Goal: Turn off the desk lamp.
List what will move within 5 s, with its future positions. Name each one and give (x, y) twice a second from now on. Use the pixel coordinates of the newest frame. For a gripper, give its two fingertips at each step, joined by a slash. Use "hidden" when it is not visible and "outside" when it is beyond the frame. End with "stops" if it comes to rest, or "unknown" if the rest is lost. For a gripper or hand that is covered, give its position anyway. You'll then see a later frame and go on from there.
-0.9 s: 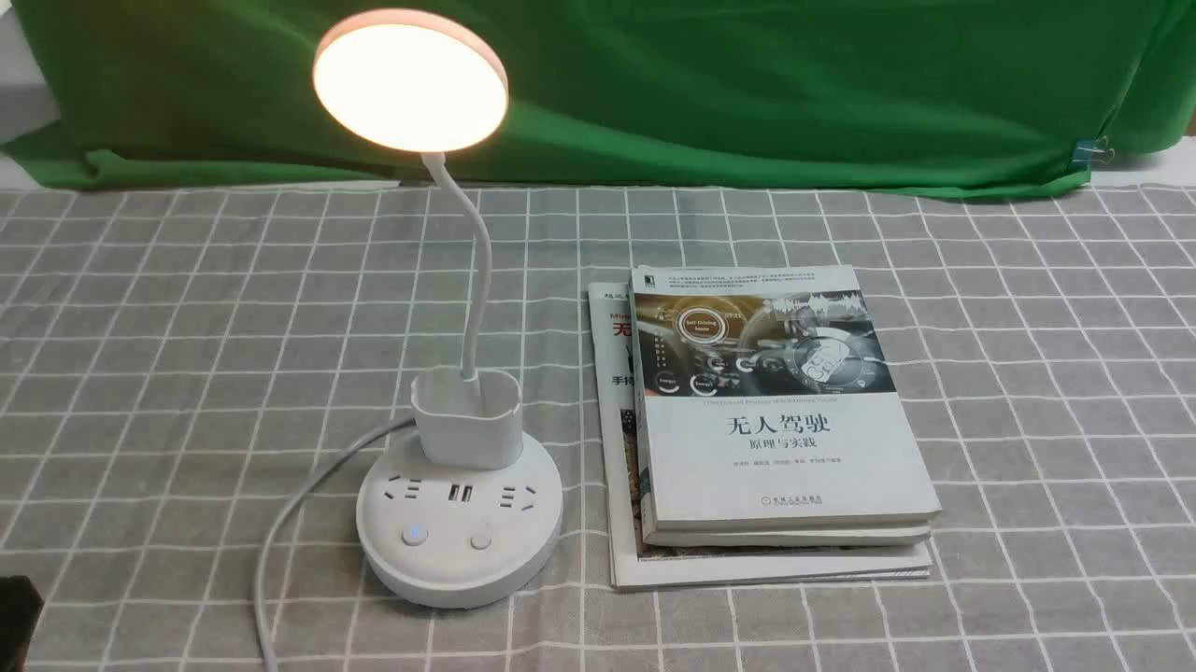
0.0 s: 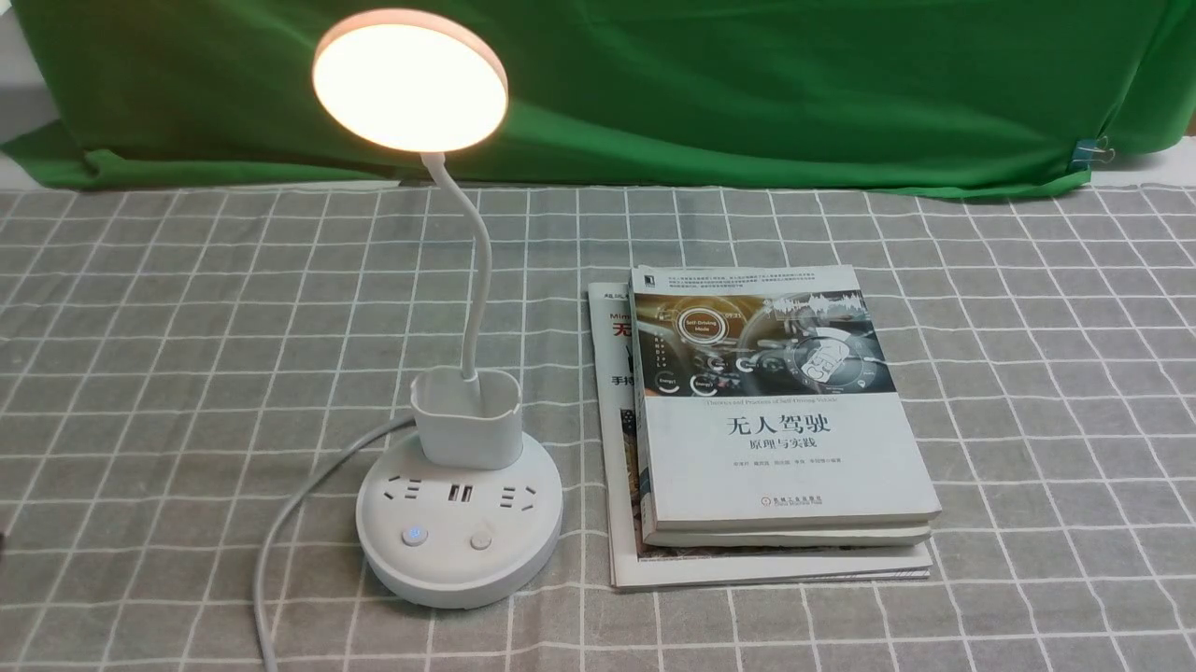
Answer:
robot's left gripper: outside outside (196, 526)/(196, 526) (480, 550)/(480, 550) (518, 525)/(518, 525) (488, 519)/(488, 519) (494, 525)/(494, 525) (492, 549)/(492, 549) (488, 524)/(488, 524) (494, 546)/(494, 546) (489, 520)/(489, 520)

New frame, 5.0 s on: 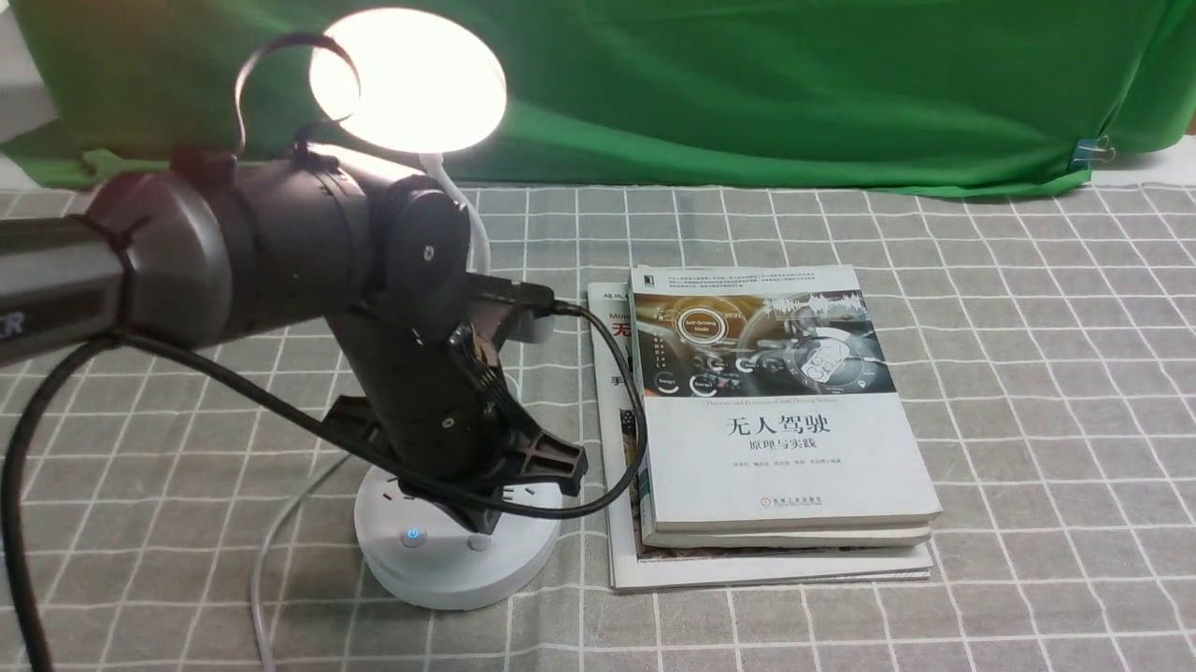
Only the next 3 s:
robot's left gripper: (489, 520)/(489, 520) (493, 546)/(493, 546) (440, 500)/(440, 500) (341, 489)/(341, 489) (281, 480)/(281, 480) outside outside

